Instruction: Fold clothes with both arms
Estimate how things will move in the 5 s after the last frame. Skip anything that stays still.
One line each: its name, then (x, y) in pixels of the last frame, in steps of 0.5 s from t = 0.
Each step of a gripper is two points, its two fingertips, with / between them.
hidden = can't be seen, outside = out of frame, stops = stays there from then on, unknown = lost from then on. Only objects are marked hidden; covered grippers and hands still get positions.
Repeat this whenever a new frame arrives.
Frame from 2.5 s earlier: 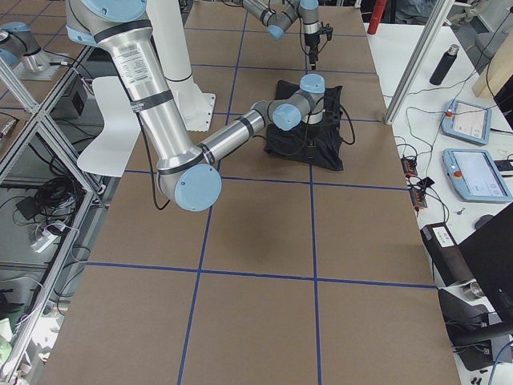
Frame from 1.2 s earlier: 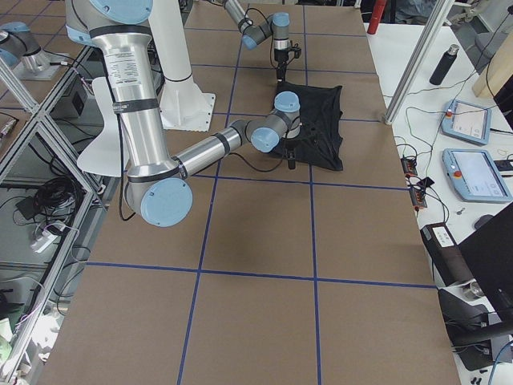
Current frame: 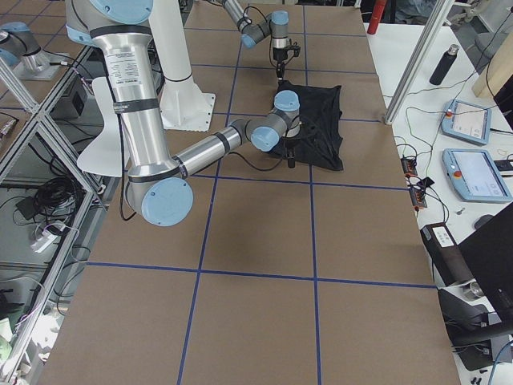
black garment: (306, 124) (314, 120) (322, 116) (328, 112) stops
robot's left gripper: (280, 85)/(280, 85) (309, 76)/(309, 76) (343, 76)/(343, 76) (353, 72)/(353, 76) (344, 64)/(341, 72) (340, 64)/(338, 71) stops
robot's right gripper: (290, 149)/(291, 167) (289, 146)/(290, 164) (288, 145)/(288, 162) (290, 138)/(291, 155) (311, 123)/(313, 139) (327, 129)/(330, 144) (332, 137)/(334, 150) (334, 134)/(335, 140) stops

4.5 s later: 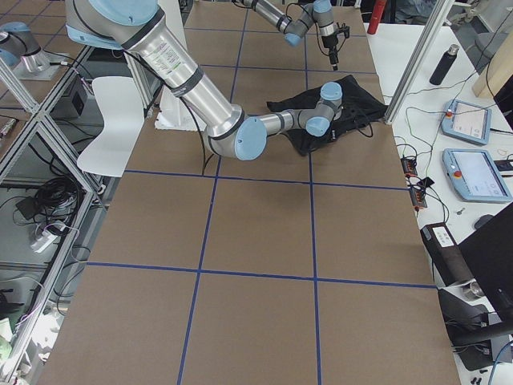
black garment: (328, 113) (327, 113) (326, 113) (323, 113) (313, 115) (309, 115) stops
robot's left gripper: (337, 64)/(335, 71) (336, 64)/(335, 71) (336, 64)/(335, 71) (336, 65)/(335, 72) (335, 66)/(333, 72) (334, 66)/(332, 72) (323, 69)/(322, 74) (296, 71)/(295, 74) (267, 77)/(268, 79) (258, 84)/(260, 85) (255, 89)/(257, 90)
robot's right gripper: (332, 134)/(332, 140) (331, 134)/(331, 141) (331, 138)/(331, 139) (319, 135)/(319, 136) (289, 128)/(289, 129) (284, 127)/(284, 129) (283, 118)/(282, 129) (272, 115)/(271, 130) (267, 115)/(265, 130) stops

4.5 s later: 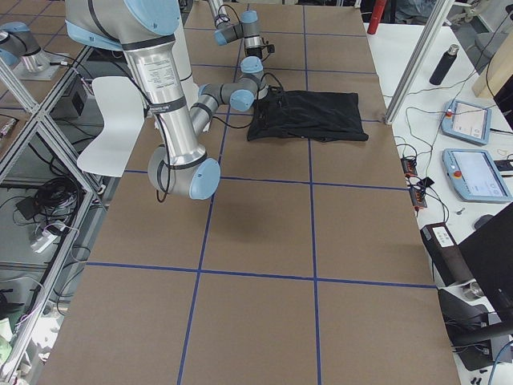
black garment: (308, 115) (308, 115) (308, 115) (308, 115) (308, 115) (308, 115) (308, 115) (308, 115) (299, 116) (289, 118) (284, 119)
robot's left gripper: (258, 84)/(260, 86) (255, 89)/(257, 91) (255, 91)/(256, 92) (255, 91)/(255, 92) (255, 91)/(255, 92) (255, 91)/(255, 92) (255, 91)/(255, 92) (255, 91)/(255, 91) (254, 91)/(255, 91) (248, 86)/(248, 86) (234, 78)/(234, 78)
robot's right gripper: (266, 115)/(265, 129) (266, 115)/(265, 130) (266, 115)/(265, 129) (269, 116)/(268, 131) (276, 120)/(276, 135) (277, 124)/(276, 138) (277, 127)/(277, 136) (277, 129)/(277, 134) (275, 131)/(275, 132) (257, 130)/(257, 131) (241, 123)/(241, 123)

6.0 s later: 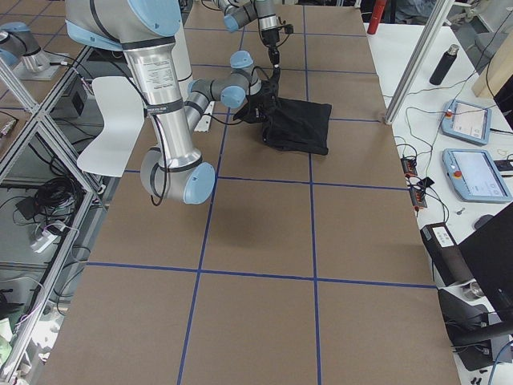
black garment: (289, 119) (296, 120) (303, 122) (311, 123) (313, 124) stops
robot's left gripper: (276, 74)/(276, 74) (305, 79)/(305, 79) (321, 85)/(321, 85) (331, 90)/(331, 91) (336, 95)/(336, 95) (339, 94)/(341, 97) (330, 83)/(332, 89) (324, 80)/(326, 85) stops
robot's right gripper: (264, 119)/(264, 120) (279, 121)/(279, 122) (295, 127)/(295, 127) (306, 130)/(306, 131) (308, 136)/(308, 137) (314, 139)/(313, 141) (314, 116)/(314, 130) (296, 111)/(297, 124) (285, 110)/(288, 119) (288, 116)/(292, 122) (291, 120)/(295, 125)

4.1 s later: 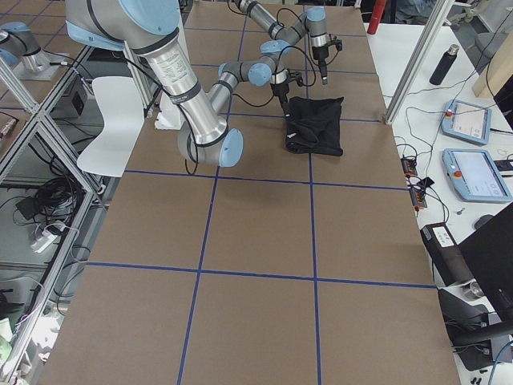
robot's right gripper: (285, 111)/(289, 120) (289, 117)/(293, 123) (291, 121)/(295, 126) (292, 124)/(295, 127) (299, 126)/(299, 126) (307, 125)/(307, 125) (298, 120)/(300, 123) (293, 118)/(298, 124) (295, 123)/(300, 127) (298, 125)/(301, 127) (311, 127)/(311, 127)

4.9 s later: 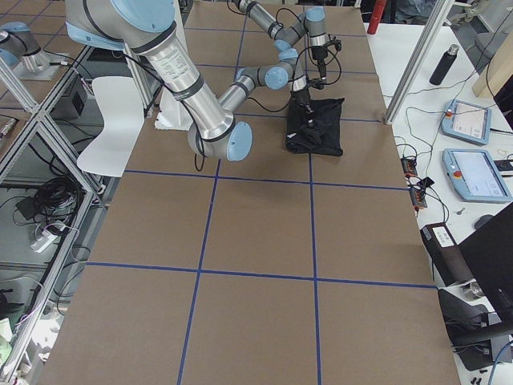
robot's left gripper: (323, 80)/(324, 85) (323, 80)/(324, 85) (322, 80)/(324, 85) (321, 77)/(323, 82) (313, 55)/(311, 62) (306, 25)/(301, 34) outside/(294, 8) outside outside stops
robot's right gripper: (309, 127)/(309, 127) (329, 140)/(330, 141) (343, 145)/(348, 149) (347, 140)/(358, 151) (340, 147)/(350, 160) (314, 157)/(325, 171) (285, 190)/(295, 210) (241, 241)/(244, 268) (226, 252)/(226, 281) (240, 247)/(240, 275) (242, 246)/(242, 273)

